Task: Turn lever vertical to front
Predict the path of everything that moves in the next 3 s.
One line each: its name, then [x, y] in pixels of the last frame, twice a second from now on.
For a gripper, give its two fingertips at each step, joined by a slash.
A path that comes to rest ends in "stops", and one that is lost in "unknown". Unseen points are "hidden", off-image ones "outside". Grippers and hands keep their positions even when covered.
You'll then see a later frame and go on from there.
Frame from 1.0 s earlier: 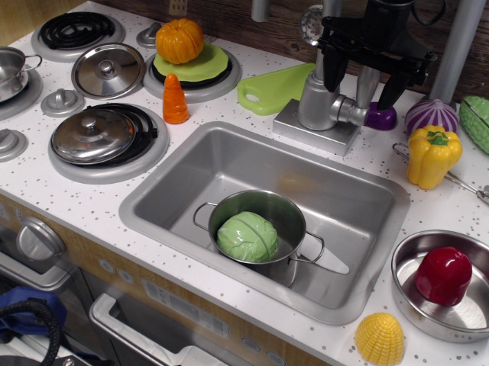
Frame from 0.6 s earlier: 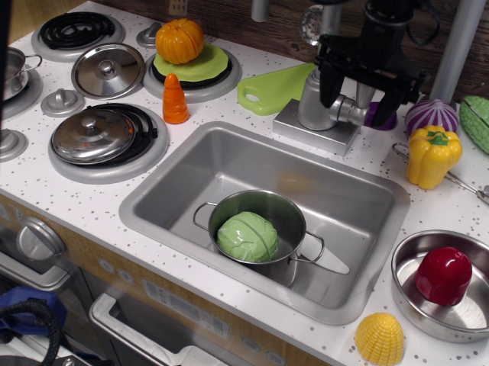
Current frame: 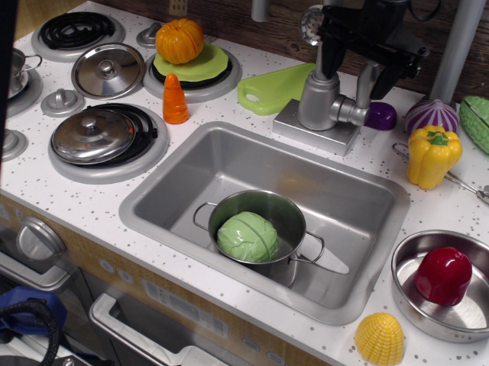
silver faucet lever: [362, 95] [362, 95] [362, 95] [360, 98] [358, 101] [352, 119] [348, 129]
black robot gripper: [328, 78]/[375, 99] [337, 81]/[379, 101] [349, 85]/[374, 96] [345, 101]/[372, 108] [342, 111]/[370, 116] [331, 147]/[357, 153] [323, 167]/[348, 174]

